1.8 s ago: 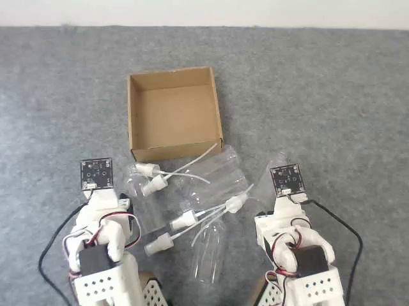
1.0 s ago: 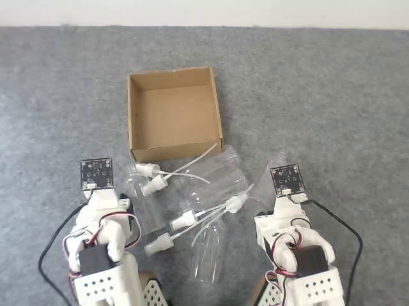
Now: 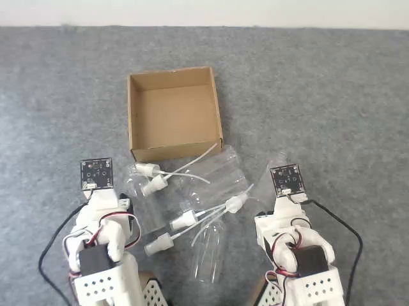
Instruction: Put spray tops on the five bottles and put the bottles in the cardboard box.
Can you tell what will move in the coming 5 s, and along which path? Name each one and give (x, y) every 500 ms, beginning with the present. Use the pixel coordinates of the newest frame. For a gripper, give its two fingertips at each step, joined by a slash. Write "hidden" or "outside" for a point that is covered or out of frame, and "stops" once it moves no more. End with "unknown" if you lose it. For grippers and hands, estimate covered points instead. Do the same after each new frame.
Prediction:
right gripper: (269, 205)/(276, 203) (269, 205)/(276, 203) (269, 205)/(276, 203) (276, 201)/(283, 199) (297, 186)/(305, 182) (299, 173)/(308, 170) (286, 168)/(295, 164) (268, 169)/(285, 161) (257, 172)/(280, 162) (254, 173)/(280, 162) (253, 173)/(282, 163)

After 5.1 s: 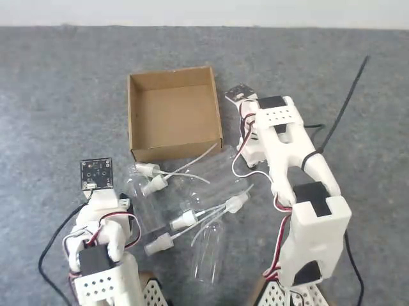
clear plastic bottle: hidden hidden hidden hidden (272, 177) hidden (280, 174) (282, 174) (298, 163) (309, 156) (311, 155)
clear plastic bottle: (144, 201) (144, 201) (144, 201) (144, 201) (144, 201) (144, 201) (144, 201) (144, 201) (144, 201) (136, 205) (130, 207)
left gripper: (116, 194)/(123, 194) (116, 194)/(123, 194) (116, 194)/(123, 194) (116, 194)/(123, 194) (116, 194)/(123, 194) (116, 194)/(123, 194) (116, 194)/(123, 194) (116, 194)/(123, 194) (115, 194)/(122, 193) (106, 180)/(114, 180) (103, 171)/(112, 172)
right gripper: (254, 173)/(283, 163) (254, 175)/(283, 164) (254, 178)/(283, 167) (255, 182)/(282, 171) (258, 189)/(284, 178) (265, 185)/(291, 177) (266, 174)/(294, 166) (263, 158)/(294, 152) (279, 144)/(313, 143) (294, 137)/(327, 142) (297, 136)/(329, 142)

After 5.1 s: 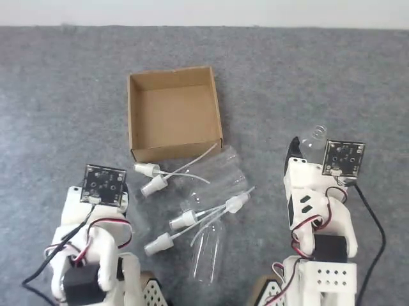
clear plastic bottle: (311, 155) (311, 155) (311, 155) (311, 155) (311, 155) (311, 155) (311, 155) (311, 155) (301, 154) (293, 154) (278, 161)
white spray top with tube: (162, 172) (162, 172) (162, 172) (162, 172) (162, 172) (158, 181) (156, 180) (157, 163) (155, 142) (144, 129) (141, 131)
white spray top with tube: (169, 177) (169, 177) (169, 177) (169, 177) (169, 177) (163, 183) (160, 186) stops
left gripper: (106, 173)/(115, 175) (119, 166)/(130, 170) (125, 173)/(143, 169) (127, 178)/(145, 164) (130, 177)/(146, 161) (133, 178)/(145, 165) (135, 171)/(144, 161) (135, 152)/(143, 143) (132, 131)/(141, 122) (120, 107)/(130, 98) (114, 108)/(124, 100)
right gripper: (297, 136)/(329, 142) (297, 136)/(329, 142) (297, 136)/(329, 142) (297, 136)/(329, 142) (297, 136)/(329, 142) (297, 136)/(329, 142) (297, 136)/(329, 142) (297, 136)/(329, 142) (286, 136)/(318, 136) (277, 138)/(308, 135) (261, 149)/(292, 143)

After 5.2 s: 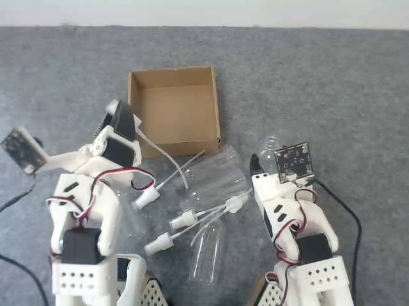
clear plastic bottle: (272, 164) (266, 170) (258, 176) (251, 181) (241, 186) (234, 189) (229, 191) stops
white spray top with tube: (140, 133) (136, 137) (131, 138) (129, 132) (134, 130) (143, 132) (147, 133) (155, 135) (169, 132) (183, 142) (201, 156)
white spray top with tube: (199, 214) (198, 215) (196, 217) (196, 218) (194, 219) stops
left gripper: (111, 108)/(121, 100) (106, 115)/(117, 107) (99, 118)/(110, 110) (93, 113)/(106, 104) (96, 111)/(109, 102) (107, 111)/(120, 103) (111, 111)/(125, 103) (121, 113)/(134, 105) (135, 111)/(151, 104) (154, 119)/(171, 112) (179, 133)/(196, 129)
right gripper: (254, 153)/(285, 146) (248, 159)/(278, 150) (240, 167)/(269, 154) (233, 175)/(261, 157) (222, 181)/(248, 159) (215, 185)/(240, 161) (210, 188)/(233, 163) stops

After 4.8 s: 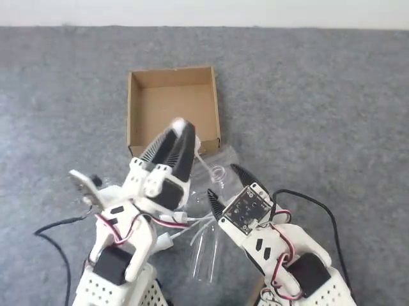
clear plastic bottle: (228, 191) (229, 191) (230, 191) (231, 191) (235, 188) (241, 183) (238, 184) (231, 187) (231, 187) (233, 186) (237, 169)
white spray top with tube: (197, 153) (206, 161) (216, 169) (221, 173) (226, 170) (234, 164) (233, 163) (227, 167) (228, 168) (230, 169) (238, 155)
left gripper: (173, 128)/(190, 122) (187, 141)/(205, 139) (200, 155)/(220, 155) (207, 161)/(228, 164) (191, 153)/(213, 155) (161, 139)/(184, 136) (159, 135)/(181, 132) (188, 140)/(210, 143) (187, 139)/(209, 141) (179, 137)/(201, 137) (152, 128)/(173, 125)
right gripper: (208, 189)/(231, 164) (210, 189)/(232, 163) (211, 189)/(234, 162) (212, 189)/(235, 162) (216, 184)/(239, 160) (221, 177)/(247, 157) (219, 177)/(245, 159) (212, 181)/(238, 161) (212, 180)/(238, 161) (214, 179)/(239, 160) (218, 161)/(249, 144)

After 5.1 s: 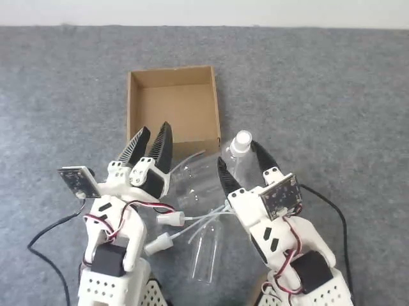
clear plastic bottle: (238, 165) (241, 135) (221, 101) (198, 82) (171, 72) (161, 71) (154, 73) (148, 75) (147, 76) stops
white spray top with tube: (240, 151) (243, 119) (221, 82) (196, 61) (167, 53) (155, 53) (148, 56) (141, 58) (140, 59) (141, 60) (144, 61)
left gripper: (146, 126)/(166, 122) (124, 125)/(145, 119) (96, 128)/(113, 118) (74, 128)/(86, 120) (68, 128)/(79, 120) (67, 128)/(77, 119) stops
right gripper: (219, 157)/(251, 140) (220, 125)/(256, 111) (200, 92)/(232, 77) (179, 74)/(208, 62) (154, 67)/(182, 55) (143, 66)/(171, 56) (137, 68)/(164, 57) (130, 70)/(158, 59) (129, 71)/(157, 60) (130, 71)/(159, 61) (131, 72)/(164, 59)

